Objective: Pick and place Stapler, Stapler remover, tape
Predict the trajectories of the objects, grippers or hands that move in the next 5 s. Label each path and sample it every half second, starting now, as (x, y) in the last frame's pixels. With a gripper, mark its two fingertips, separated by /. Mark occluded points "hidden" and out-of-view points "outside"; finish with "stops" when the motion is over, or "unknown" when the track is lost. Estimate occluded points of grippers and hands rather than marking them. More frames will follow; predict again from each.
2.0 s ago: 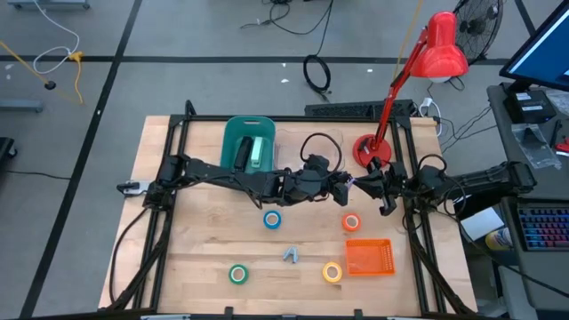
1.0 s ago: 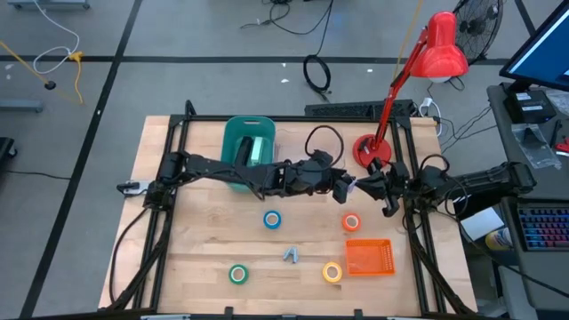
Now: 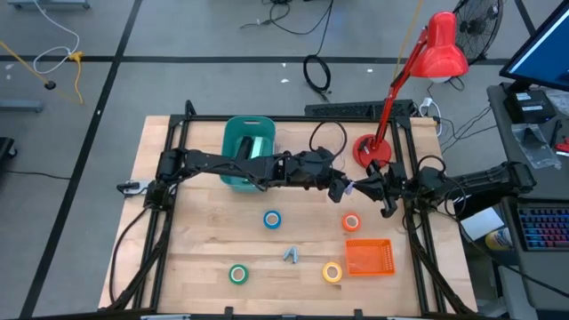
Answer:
purple staple remover: (349, 187) (347, 185) (346, 184) (347, 176) (348, 182) (350, 216) (369, 232) (376, 251) (372, 256) hidden hidden
robot's left gripper: (346, 178)/(354, 185) (347, 180)/(353, 189) (340, 178)/(347, 187) (336, 181)/(343, 191) (325, 187)/(332, 197) (307, 198)/(314, 209) (305, 184)/(313, 195) (288, 184)/(294, 195) (262, 194)/(266, 207) (242, 201)/(243, 214) (236, 201)/(236, 214)
robot's right gripper: (353, 182)/(353, 182) (353, 182)/(353, 182) (351, 179)/(351, 179) (351, 178)/(351, 178) (354, 172)/(354, 172) (356, 213)/(356, 213) (370, 231)/(370, 231) (376, 255)/(376, 255) (370, 260)/(370, 260) (367, 256)/(367, 256) (367, 261)/(366, 256)

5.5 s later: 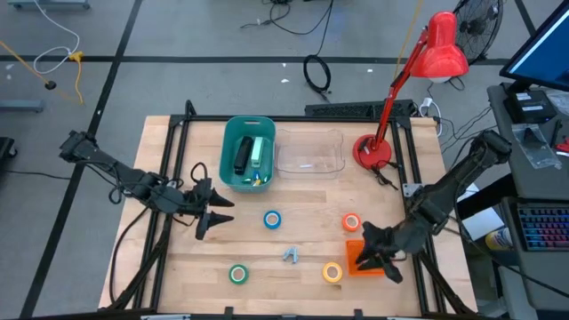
robot's left gripper: (235, 206)/(234, 218) (235, 205)/(233, 218) (225, 199)/(222, 212) (219, 206)/(215, 220) (223, 216)/(218, 230) (223, 216)/(218, 230) (224, 214)/(220, 227) (226, 210)/(222, 222) stops
robot's right gripper: (357, 270)/(356, 265) (342, 252)/(339, 249) (321, 260)/(319, 256) (303, 263)/(301, 259) (296, 257)/(294, 254) (289, 253)/(286, 249) (302, 260)/(296, 255) (299, 262)/(292, 257) (300, 266)/(294, 262) (297, 264)/(294, 261) (294, 260)/(294, 260)

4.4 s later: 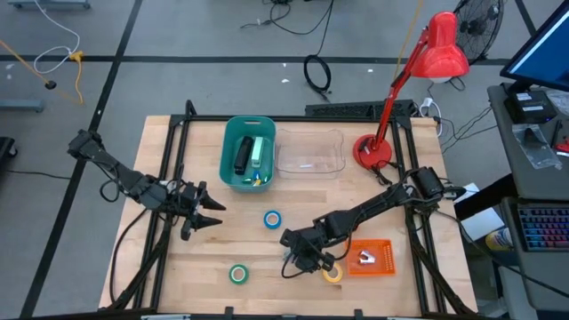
robot's right gripper: (298, 264)/(293, 261) (294, 260)/(294, 260) (289, 247)/(289, 247) (312, 227)/(312, 227) (359, 247)/(359, 247) (369, 253)/(369, 253) (367, 257)/(367, 257) (373, 252)/(373, 252) (372, 255)/(372, 255) (368, 253)/(369, 252) (366, 255)/(371, 254)

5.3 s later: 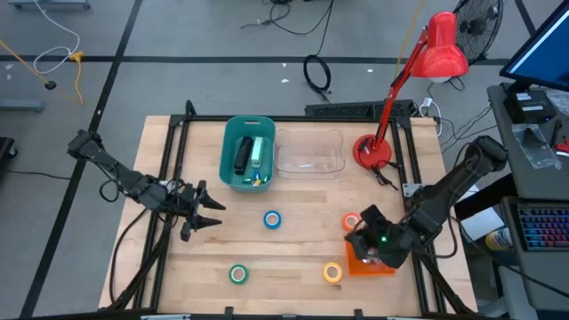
orange tape roll: (351, 222) (351, 222) (351, 222) (351, 222) (352, 221) (352, 221) (341, 217) (333, 178) (325, 138) (318, 141) (317, 146)
robot's right gripper: (345, 238)/(348, 236) (333, 226)/(335, 223) (352, 219)/(357, 212) (356, 217)/(362, 210) (354, 219)/(360, 211) (354, 221)/(359, 215) (353, 217)/(354, 216) (324, 170)/(325, 169) (328, 132)/(329, 132) (320, 133)/(321, 132) (322, 142)/(323, 141)

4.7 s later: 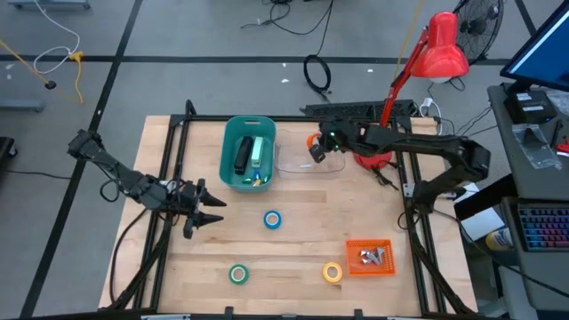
orange tape roll: (315, 142) (318, 148) (322, 154) (325, 159) stops
robot's right gripper: (318, 138)/(319, 137) (326, 145)/(327, 144) (325, 144)/(326, 143) (327, 150)/(328, 148) (326, 153)/(326, 152) (326, 156)/(326, 154) (325, 159)/(327, 155) (323, 158)/(327, 152) (318, 151)/(321, 145) (323, 219)/(322, 215) (332, 270)/(330, 266)

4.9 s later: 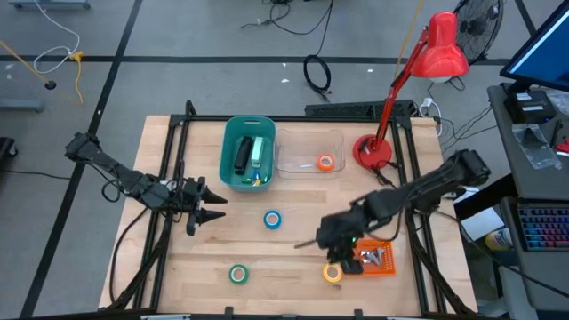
yellow tape roll: (332, 272) (332, 272) (332, 272) (331, 271) (325, 265) (304, 236) (296, 173) (309, 136) (311, 144) (312, 152) (316, 156)
robot's left gripper: (228, 203)/(226, 215) (228, 203)/(225, 215) (228, 203)/(225, 215) (228, 203)/(226, 216) (228, 203)/(226, 215) (228, 203)/(226, 215) (228, 203)/(226, 215) (228, 202)/(226, 215) (228, 201)/(226, 213) (228, 195)/(227, 206) (227, 190)/(228, 201)
robot's right gripper: (330, 264)/(328, 259) (331, 275)/(330, 270) (329, 275)/(327, 263) (329, 271)/(327, 259) (327, 261)/(327, 259) (299, 234)/(298, 232) (293, 159)/(294, 157) (312, 129)/(313, 128) (309, 139)/(310, 137) (310, 146)/(310, 145) (313, 150)/(313, 149)

